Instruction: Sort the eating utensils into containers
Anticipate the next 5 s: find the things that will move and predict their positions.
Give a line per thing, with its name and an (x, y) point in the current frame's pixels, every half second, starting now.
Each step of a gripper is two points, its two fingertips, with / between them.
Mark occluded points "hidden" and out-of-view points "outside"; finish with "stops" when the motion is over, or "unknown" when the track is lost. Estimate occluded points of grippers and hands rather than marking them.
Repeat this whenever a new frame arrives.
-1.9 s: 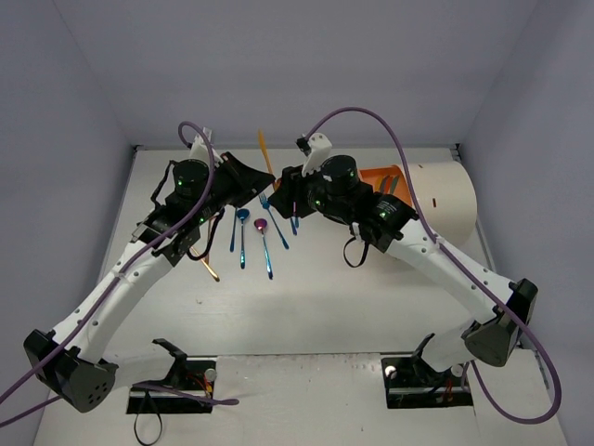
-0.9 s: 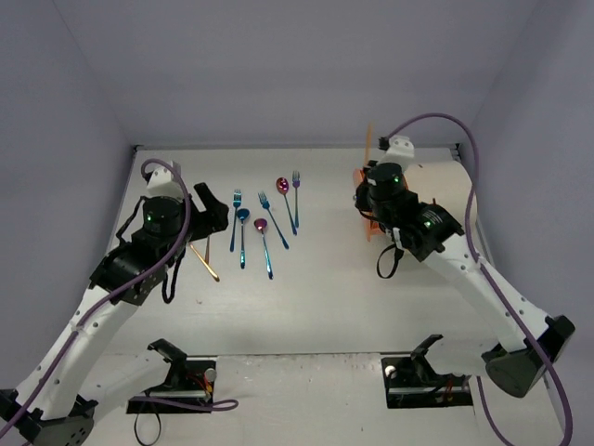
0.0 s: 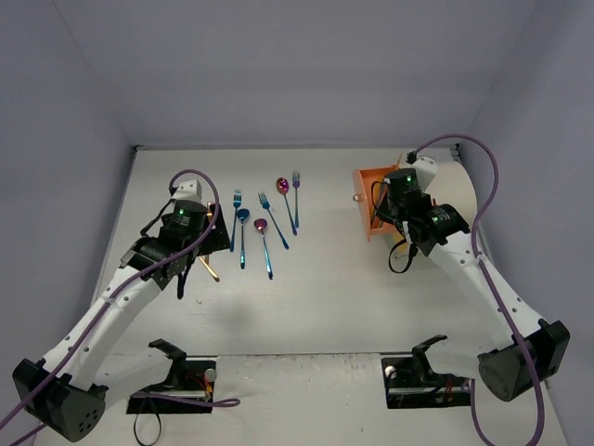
orange plastic knife: (390, 185) (384, 198) (381, 200) (378, 200) (381, 198) (396, 198) (402, 198) (402, 198) (397, 196) (384, 196) (373, 199)
cream round drawer cabinet: (431, 208) (431, 208) (431, 208) (431, 208) (435, 210) (447, 213) (448, 213) (448, 213) (444, 211) (432, 211) (421, 212)
orange drawer: (380, 202) (380, 202) (380, 202) (380, 202) (386, 199) (400, 201) (404, 201) (405, 201) (401, 199) (388, 200) (378, 202)
yellow drawer: (397, 217) (397, 217) (397, 217) (397, 217) (400, 217) (412, 218) (414, 218) (414, 218) (409, 217) (398, 217) (386, 217)
robot's left gripper: (195, 240)/(224, 234) (197, 241)/(226, 236) (197, 240)/(226, 235) (193, 235)/(222, 229) (196, 234)/(225, 228) (198, 234)/(226, 229) (200, 232)/(228, 227) (213, 224)/(241, 222) (241, 218)/(267, 224) (297, 205)/(316, 220) (337, 202)/(349, 218)
robot's right gripper: (384, 206)/(386, 207) (379, 203)/(389, 206) (355, 177)/(376, 177) (350, 183)/(365, 183) (367, 178)/(371, 178) (384, 177)/(387, 177) (384, 175)/(407, 176) (454, 159)/(491, 174) (465, 171)/(497, 190) (442, 174)/(467, 192) (429, 176)/(453, 193)

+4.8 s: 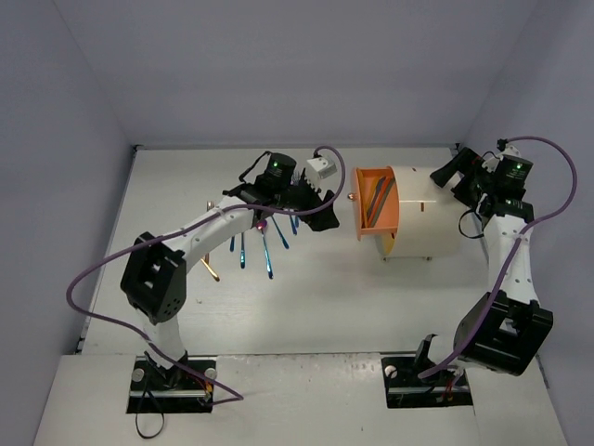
robot's left gripper: (325, 208)/(339, 224) (358, 199)/(367, 217) (377, 202)/(384, 220) (375, 197)/(385, 214) (335, 176)/(351, 191) (344, 205)/(353, 221) (365, 206)/(372, 223) (371, 210)/(376, 223) stops

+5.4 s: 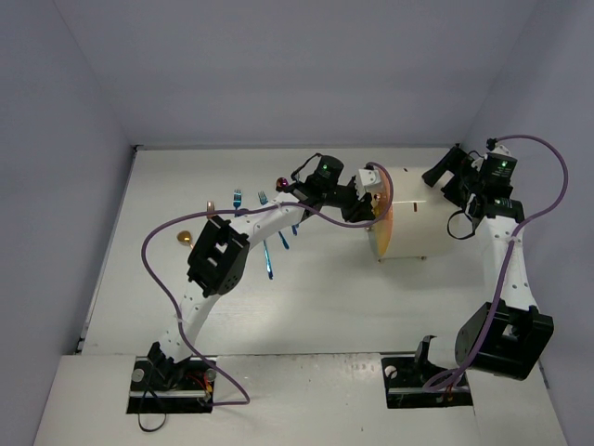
yellow drawer: (381, 216) (377, 214) (368, 215) (363, 215) stops
gold spoon: (198, 255) (198, 255) (198, 255) (198, 255) (198, 255) (198, 255) (198, 255) (198, 255) (198, 255) (208, 243) (241, 198)
robot's left gripper: (374, 214)/(376, 220) (360, 213)/(361, 219) (341, 215)/(344, 221) (332, 215)/(335, 221) (319, 192)/(331, 214) (241, 190)/(270, 197) (165, 248)/(191, 235) (173, 249)/(190, 237) (183, 251)/(193, 243) (186, 248)/(188, 247) (223, 190)/(225, 189)
robot's right gripper: (424, 176)/(451, 195) (423, 177)/(450, 195) (424, 177)/(451, 195) (425, 177)/(452, 195) (429, 177)/(459, 195) (436, 162)/(473, 176) (432, 169)/(471, 182) (421, 182)/(461, 192) (420, 185)/(461, 194) stops

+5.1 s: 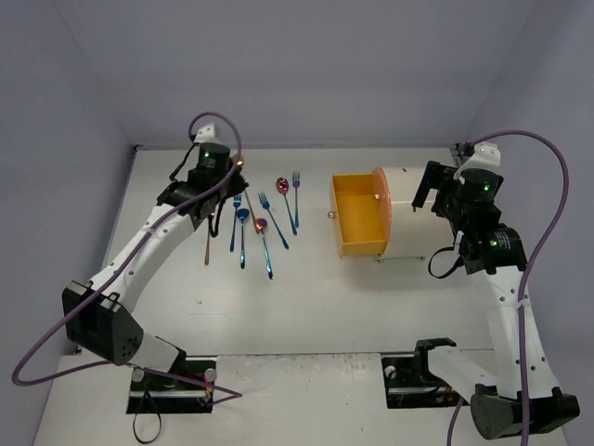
gold spoon: (246, 191) (332, 178) (356, 203) (355, 212) (350, 216) stops
round purple spoon with blue handle: (265, 247) (265, 247) (265, 247) (265, 247) (265, 247) (264, 247) (277, 226) (320, 193) (352, 203) (355, 213) (356, 216)
robot's left gripper: (239, 180)/(241, 179) (331, 163)/(334, 162) (361, 193)/(365, 193) (333, 192)/(353, 195) (260, 216)/(279, 213) (253, 238)/(267, 235) (261, 228)/(264, 227) (329, 172)/(332, 172) (355, 189)/(358, 189) (344, 195)/(364, 198) (254, 193)/(275, 192)
robot's right gripper: (421, 188)/(463, 197) (423, 191)/(465, 200) (425, 198)/(467, 207) (427, 198)/(469, 207) (427, 199)/(469, 208) (431, 200)/(474, 209) (434, 201)/(478, 210) stops

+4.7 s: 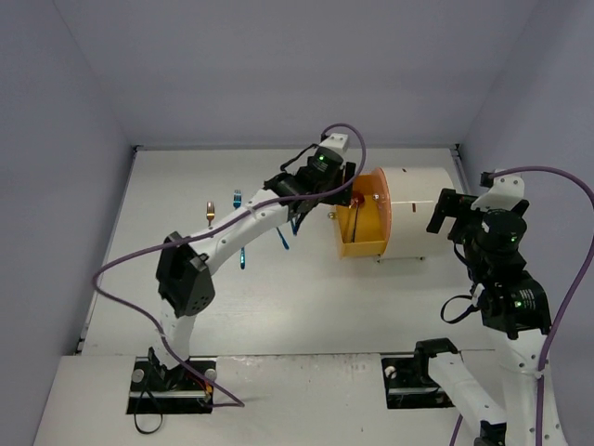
round blue spoon: (242, 237) (242, 237) (242, 237) (240, 237) (240, 235) (239, 233) (266, 212) (345, 160) (359, 205) (355, 215) (355, 215)
robot's left gripper: (325, 190)/(346, 194) (241, 216)/(261, 215) (233, 232)/(248, 231) (237, 229)/(245, 228) (236, 235)/(241, 234) (237, 232)/(240, 232) (255, 208)/(257, 208) (341, 153)/(344, 153) (357, 204)/(363, 204) (323, 192)/(341, 193) (277, 190)/(292, 187)

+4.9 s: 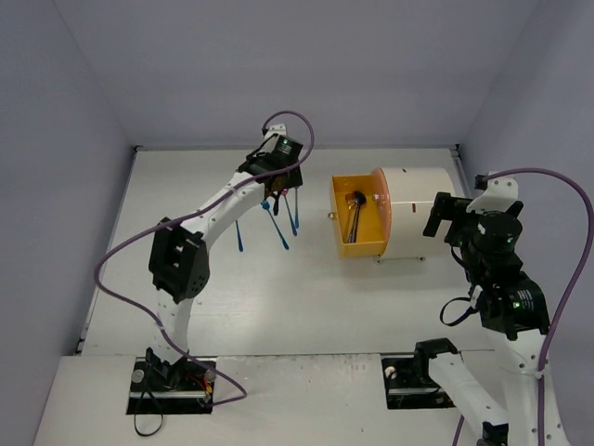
oval magenta spoon with blue handle: (288, 204) (288, 204) (288, 205) (281, 211) (313, 188) (342, 186) (355, 201) (374, 220) (373, 220) (373, 219) (379, 216)
robot's left gripper: (278, 183)/(294, 180) (277, 203)/(292, 201) (281, 204)/(286, 203) (276, 208)/(278, 208) (298, 162)/(300, 162) (348, 184)/(350, 184) (355, 188)/(357, 188) (347, 198)/(368, 200) (304, 182)/(327, 188) (302, 207)/(316, 220) (327, 203)/(337, 218)
robot's right gripper: (433, 208)/(479, 213) (431, 212)/(477, 217) (428, 215)/(473, 220) (427, 215)/(472, 220) (428, 214)/(472, 219) (426, 214)/(470, 219) (426, 213)/(471, 218) (425, 200)/(469, 204) (421, 174)/(460, 183) (426, 173)/(460, 187) (421, 175)/(452, 189)

